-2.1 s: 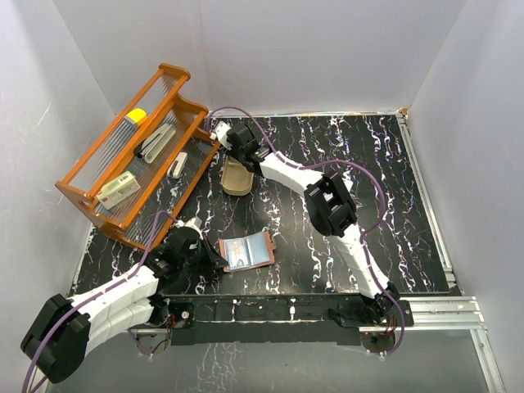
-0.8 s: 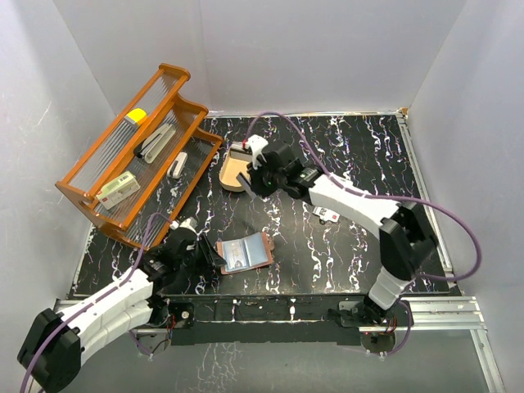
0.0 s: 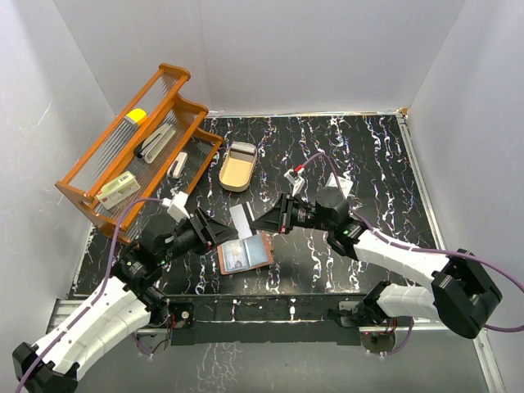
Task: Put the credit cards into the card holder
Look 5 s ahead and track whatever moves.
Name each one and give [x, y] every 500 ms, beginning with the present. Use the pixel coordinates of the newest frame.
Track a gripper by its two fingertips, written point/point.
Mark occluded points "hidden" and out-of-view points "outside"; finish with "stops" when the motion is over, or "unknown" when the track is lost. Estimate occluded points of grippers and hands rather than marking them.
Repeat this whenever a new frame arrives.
grey credit card with black stripe: [242, 220] [241, 224] [240, 229] [237, 234] [237, 246] [239, 258] [241, 260] [242, 261] [243, 262] [243, 259] [243, 257]
robot's left gripper: [228, 237]/[236, 230] [232, 226]/[235, 222] [233, 224]/[234, 224] [231, 228]/[232, 228] [230, 244]/[230, 244] [234, 252]/[235, 252] [236, 253]/[237, 253] [237, 254]/[238, 254] [238, 256]/[238, 255] [238, 254]/[238, 253] [237, 251]/[237, 250]
robot's right gripper: [250, 224]/[251, 224] [250, 230]/[250, 230] [248, 233]/[248, 233] [250, 236]/[254, 237] [258, 235]/[266, 235] [256, 239]/[264, 238] [256, 249]/[262, 248] [256, 249]/[261, 248] [261, 247]/[267, 245] stops

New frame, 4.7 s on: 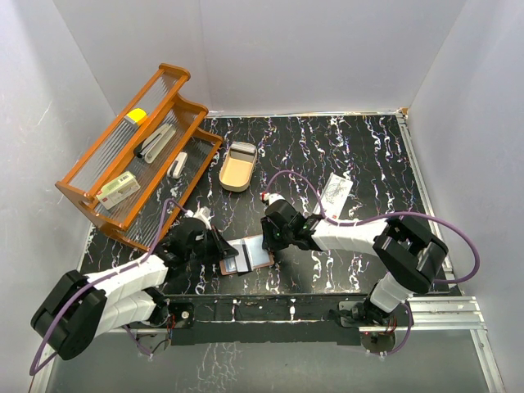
robot's left gripper: [236, 251]/[237, 251] [237, 250]/[238, 250] [237, 247]/[238, 247] [237, 246]/[238, 246] [238, 246]/[239, 245] [231, 247]/[241, 242] [227, 249]/[241, 243] [223, 252]/[238, 245] [226, 252]/[240, 245] [232, 252]/[246, 244] [237, 253]/[249, 245]

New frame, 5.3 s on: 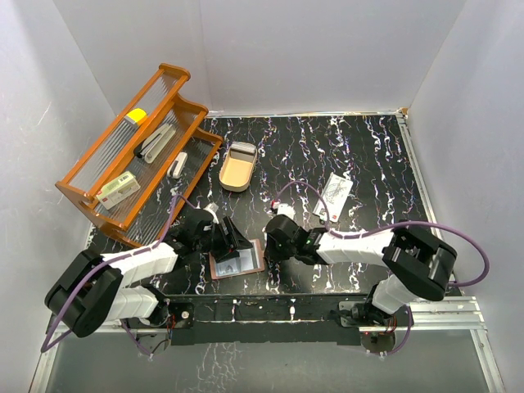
brown card holder with clear sleeves: [237, 259] [244, 257] stops
robot's left gripper: [240, 254]/[251, 245] [234, 250]/[248, 243] [225, 253]/[240, 245] [220, 252]/[233, 242] [223, 252]/[235, 242] [222, 254]/[235, 244] [224, 254]/[236, 244] [225, 255]/[236, 245] [224, 255]/[236, 245] [227, 252]/[237, 242] [233, 248]/[241, 237]
robot's right gripper: [265, 254]/[268, 254] [275, 251]/[278, 251] [271, 246]/[278, 246] [252, 244]/[259, 243] [245, 251]/[251, 250] [244, 256]/[249, 255] [245, 257]/[248, 257] stops

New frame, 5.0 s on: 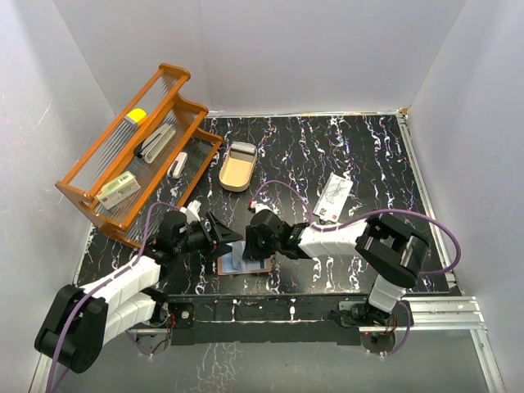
robot's left gripper: [233, 248]/[241, 236] [237, 248]/[245, 236] [240, 251]/[248, 238] [244, 251]/[253, 239] [243, 251]/[253, 240] [232, 247]/[249, 236] [216, 241]/[238, 234] [206, 228]/[229, 226] [204, 229]/[227, 226] stops
robot's right gripper: [243, 257]/[245, 257] [243, 255]/[246, 254] [244, 251]/[247, 251] [259, 246]/[264, 246] [268, 230]/[276, 230] [255, 195]/[269, 190] [245, 168]/[261, 157] [241, 162]/[254, 147] [248, 160]/[257, 147] [249, 153]/[254, 146] [250, 149]/[253, 145]

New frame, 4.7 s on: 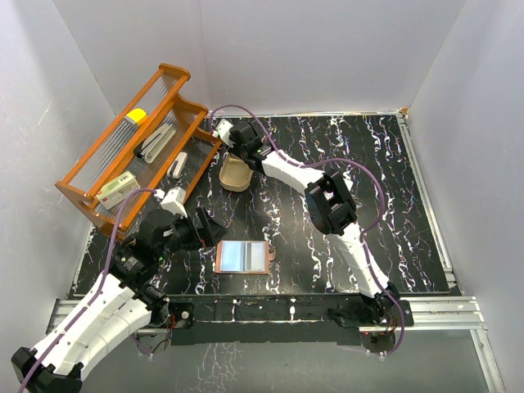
grey credit card with black stripe: hidden hidden hidden hidden [255, 191] [257, 207] [257, 219] [255, 224] [253, 228] [251, 233] [249, 238]
robot's left gripper: [204, 233]/[227, 229] [204, 232]/[227, 229] [207, 233]/[230, 229] [209, 236]/[231, 230] [222, 235]/[236, 228] [241, 225]/[246, 218] [245, 222]/[249, 212] [240, 220]/[243, 209] [245, 222]/[247, 215] [247, 219]/[248, 219] [242, 229]/[242, 229]
robot's right gripper: [249, 151]/[253, 145] [250, 148]/[252, 146] [253, 157]/[254, 155] [258, 166]/[259, 165] [266, 210]/[267, 209] [271, 225]/[271, 225] [271, 228]/[271, 228] [276, 233]/[276, 233] [271, 235]/[272, 235] [266, 237]/[266, 237] [270, 239]/[274, 241]

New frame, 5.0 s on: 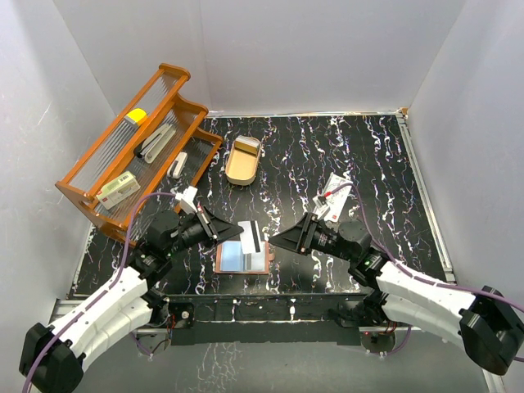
grey credit card with black stripe: [250, 237] [244, 249] [240, 257] stops
robot's left gripper: [243, 228]/[243, 228] [238, 240]/[239, 240] [231, 243]/[232, 243] [231, 247]/[232, 246] stops
robot's right gripper: [269, 239]/[273, 241] [275, 242]/[283, 245] [272, 254]/[282, 256] [275, 253]/[280, 253] stops

